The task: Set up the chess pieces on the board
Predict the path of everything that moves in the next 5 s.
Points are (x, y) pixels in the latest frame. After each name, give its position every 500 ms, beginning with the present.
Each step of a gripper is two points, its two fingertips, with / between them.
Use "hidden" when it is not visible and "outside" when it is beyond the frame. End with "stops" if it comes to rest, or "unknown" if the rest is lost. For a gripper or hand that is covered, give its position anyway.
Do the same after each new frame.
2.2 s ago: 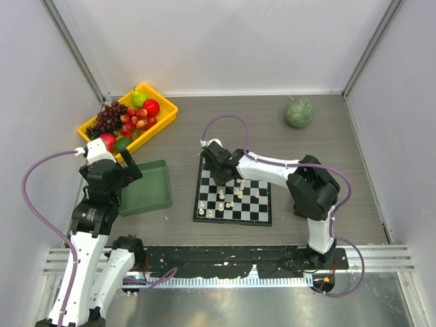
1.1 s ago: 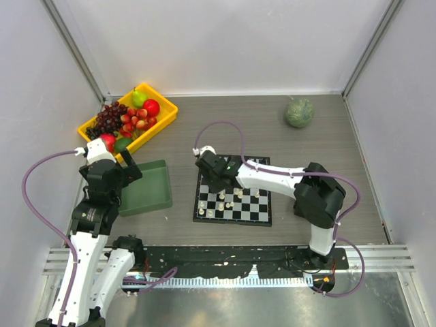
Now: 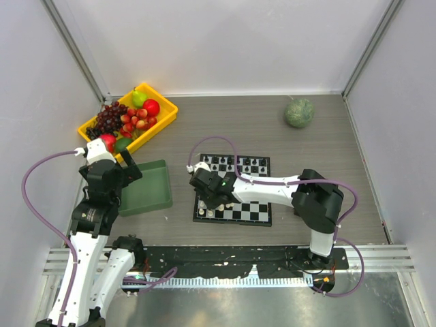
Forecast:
robot's right gripper: (209, 205)/(211, 203) (209, 205)/(212, 203) (207, 204)/(212, 200) (210, 195)/(218, 190) (215, 202)/(221, 197) (216, 205)/(222, 201) (216, 206)/(222, 203) (219, 207)/(222, 205) (219, 205)/(222, 203) (227, 212)/(230, 210) (225, 211)/(228, 210)

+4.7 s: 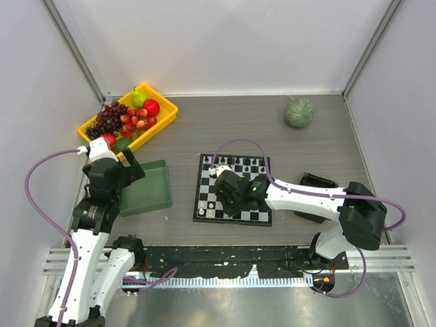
robot's right gripper: (226, 211)/(228, 210) (226, 212)/(228, 211) (225, 214)/(233, 208) (232, 187)/(244, 181) (238, 191)/(246, 188) (236, 192)/(243, 189) (236, 192)/(243, 188) (221, 191)/(228, 187) (219, 193)/(224, 191) (219, 194)/(222, 192) (218, 196)/(220, 195)

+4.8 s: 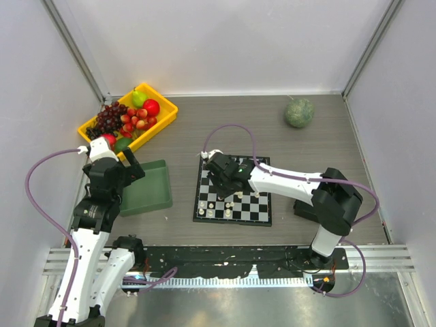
white bishop: (221, 197) (219, 209) (219, 212) stops
robot's right gripper: (219, 195)/(221, 194) (217, 206)/(219, 205) (218, 209)/(219, 207) (217, 210)/(219, 209) (216, 211)/(222, 206) (219, 189)/(226, 185) (218, 191)/(223, 188) (219, 191)/(221, 189) (222, 196)/(223, 195) (219, 200)/(221, 199) (219, 202)/(220, 201)

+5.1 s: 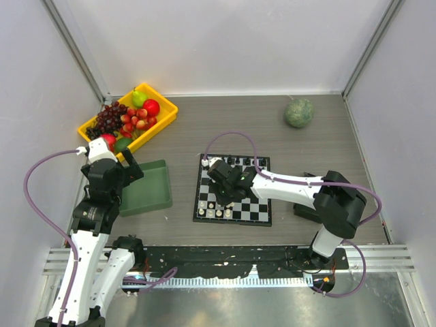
robot's right gripper: (219, 202)/(221, 201) (218, 204)/(220, 203) (216, 204)/(224, 199) (226, 199)/(233, 195) (230, 202)/(235, 200) (232, 203)/(235, 202) (236, 206)/(238, 205) (234, 206)/(240, 203) (234, 187)/(242, 184) (236, 189)/(245, 186) (243, 186)/(252, 183)

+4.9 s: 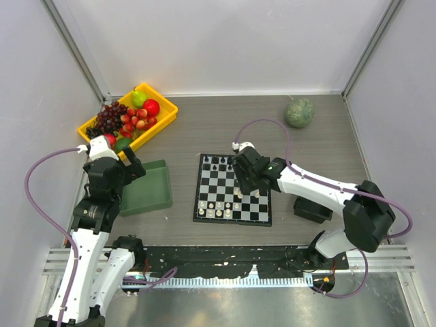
white king: (240, 194) (240, 194) (240, 194) hidden hidden hidden hidden hidden hidden (236, 214) (236, 214)
robot's left gripper: (113, 170)/(138, 160) (113, 170)/(138, 160) (113, 170)/(138, 160) (114, 170)/(139, 160) (114, 170)/(139, 160) (114, 170)/(139, 160) (114, 170)/(139, 160) (114, 170)/(139, 160) (114, 170)/(139, 160) (114, 170)/(139, 160) (112, 159)/(137, 147)
robot's right gripper: (241, 187)/(250, 184) (241, 187)/(249, 184) (237, 194)/(244, 192) (240, 192)/(242, 191) (250, 191)/(253, 190) (242, 206)/(245, 205) (237, 211)/(240, 210) (235, 212)/(238, 211) (234, 213)/(238, 211) (236, 210)/(243, 206) (240, 187)/(264, 181)

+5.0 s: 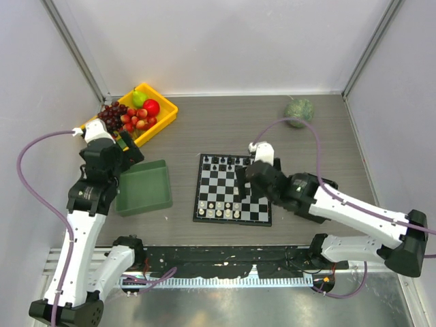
robot's left gripper: (111, 159)/(136, 147) (113, 167)/(138, 154) (116, 186)/(142, 178) (118, 190)/(144, 184) (118, 189)/(144, 183) (120, 188)/(146, 183) (121, 189)/(146, 183) (121, 189)/(147, 184) stops
robot's right gripper: (240, 187)/(264, 181) (265, 165)/(291, 166) (258, 164)/(284, 163) (258, 179)/(275, 178) (253, 187)/(262, 186) (234, 185)/(242, 184) (231, 187)/(238, 185) (232, 187)/(239, 186) (235, 188)/(237, 187) (235, 185)/(238, 185) (251, 206)/(253, 205)

